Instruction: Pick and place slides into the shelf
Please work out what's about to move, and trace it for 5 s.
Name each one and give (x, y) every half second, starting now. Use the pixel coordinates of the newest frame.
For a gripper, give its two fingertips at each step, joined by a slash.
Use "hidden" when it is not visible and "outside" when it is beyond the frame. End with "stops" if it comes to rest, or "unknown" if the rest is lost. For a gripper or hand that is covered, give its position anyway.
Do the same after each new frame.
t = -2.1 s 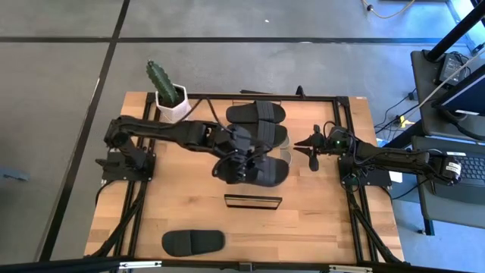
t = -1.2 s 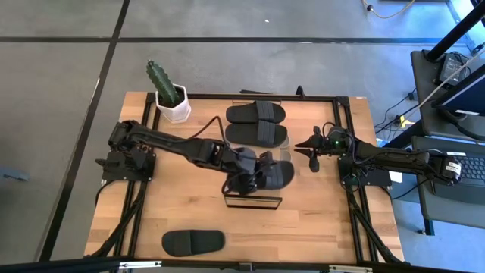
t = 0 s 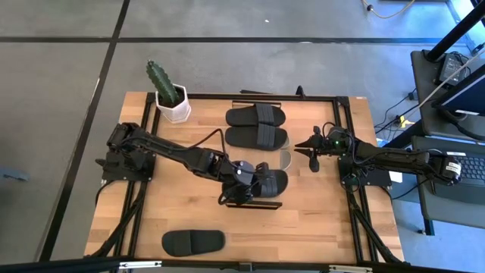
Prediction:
robot's left gripper: (265, 184)/(265, 184) (266, 184)/(265, 184) (266, 183)/(265, 184) (268, 184)/(263, 186) (268, 186)/(262, 188) (265, 184)/(259, 187) (246, 188)/(241, 195) (226, 191)/(225, 200) (216, 194)/(218, 202) (214, 210)/(218, 216) (190, 233)/(198, 236)
robot's right gripper: (294, 150)/(295, 146) (294, 150)/(295, 146) (294, 150)/(295, 146) (294, 150)/(295, 146) (294, 150)/(295, 146) (294, 150)/(295, 146) (294, 150)/(295, 146) (292, 142)/(293, 138) (293, 137)/(294, 133) stops

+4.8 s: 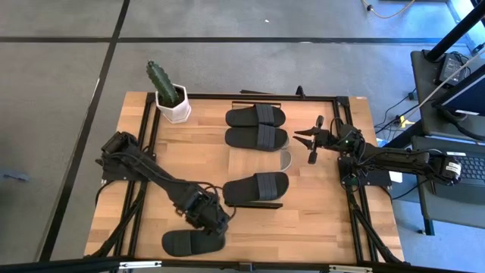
black slide sandal: (193, 243) (193, 243) (193, 243) (193, 243) (192, 243) (191, 242) (190, 241) (190, 241) (190, 241) (196, 240) (205, 233)
robot's left gripper: (203, 227)/(209, 231) (186, 239)/(194, 241) (183, 239)/(190, 241) (186, 239)/(193, 241) (185, 242)/(192, 245) (188, 242)/(194, 245) (181, 236)/(188, 239) (180, 236)/(187, 240) (181, 237)/(184, 239) (188, 233)/(188, 233) (207, 229)/(207, 229)

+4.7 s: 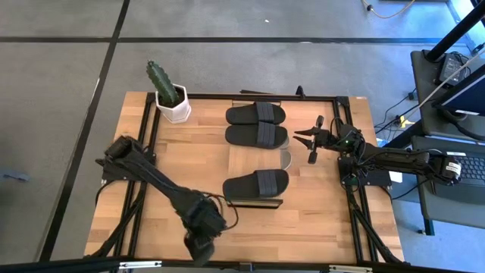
black slide sandal: (199, 239) (208, 229) (223, 187) (239, 147) (252, 146) (257, 155) (259, 158) (259, 160) (259, 162) stops
robot's left gripper: (193, 230)/(193, 230) (212, 217)/(212, 217) (226, 185)/(226, 185) (246, 141)/(245, 141) (259, 144)/(259, 144) (263, 148)/(263, 148) (264, 154)/(264, 154) (265, 158)/(265, 158) stops

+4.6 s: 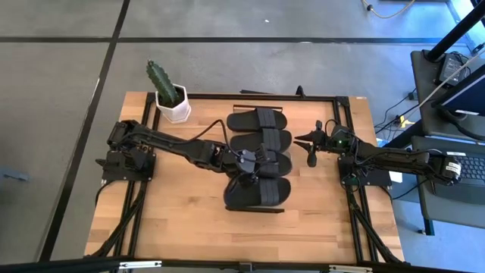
robot's left gripper: (265, 161)/(264, 162) (266, 161)/(264, 162) (265, 159)/(259, 165) (245, 160)/(240, 169) (244, 165)/(239, 174) (231, 161)/(228, 171) (220, 156)/(220, 166) (216, 141)/(219, 149) (215, 114)/(220, 121) (223, 109)/(228, 116) (228, 109)/(232, 116)
robot's right gripper: (293, 141)/(294, 138) (293, 141)/(294, 138) (293, 141)/(294, 138) (292, 142)/(293, 138) (298, 132)/(299, 129) (307, 137)/(308, 133) (303, 149)/(303, 145) (301, 137)/(303, 134) (302, 133)/(304, 130) stops

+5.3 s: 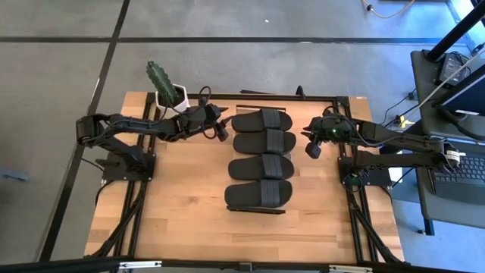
robot's left gripper: (229, 109)/(234, 116) (231, 111)/(235, 119) (226, 107)/(230, 115) (226, 108)/(231, 116) (228, 112)/(232, 120) (229, 112)/(233, 120) (225, 112)/(229, 119) (213, 113)/(217, 121) (201, 120)/(205, 128) (191, 123)/(195, 130) (184, 122)/(189, 129)
robot's right gripper: (302, 133)/(303, 130) (302, 133)/(303, 130) (301, 136)/(302, 132) (296, 141)/(297, 137) (295, 141)/(296, 138) (295, 141)/(296, 137) (300, 141)/(301, 138) (306, 129)/(308, 126) (313, 124)/(315, 121) (318, 123)/(320, 120) (319, 121)/(321, 118)

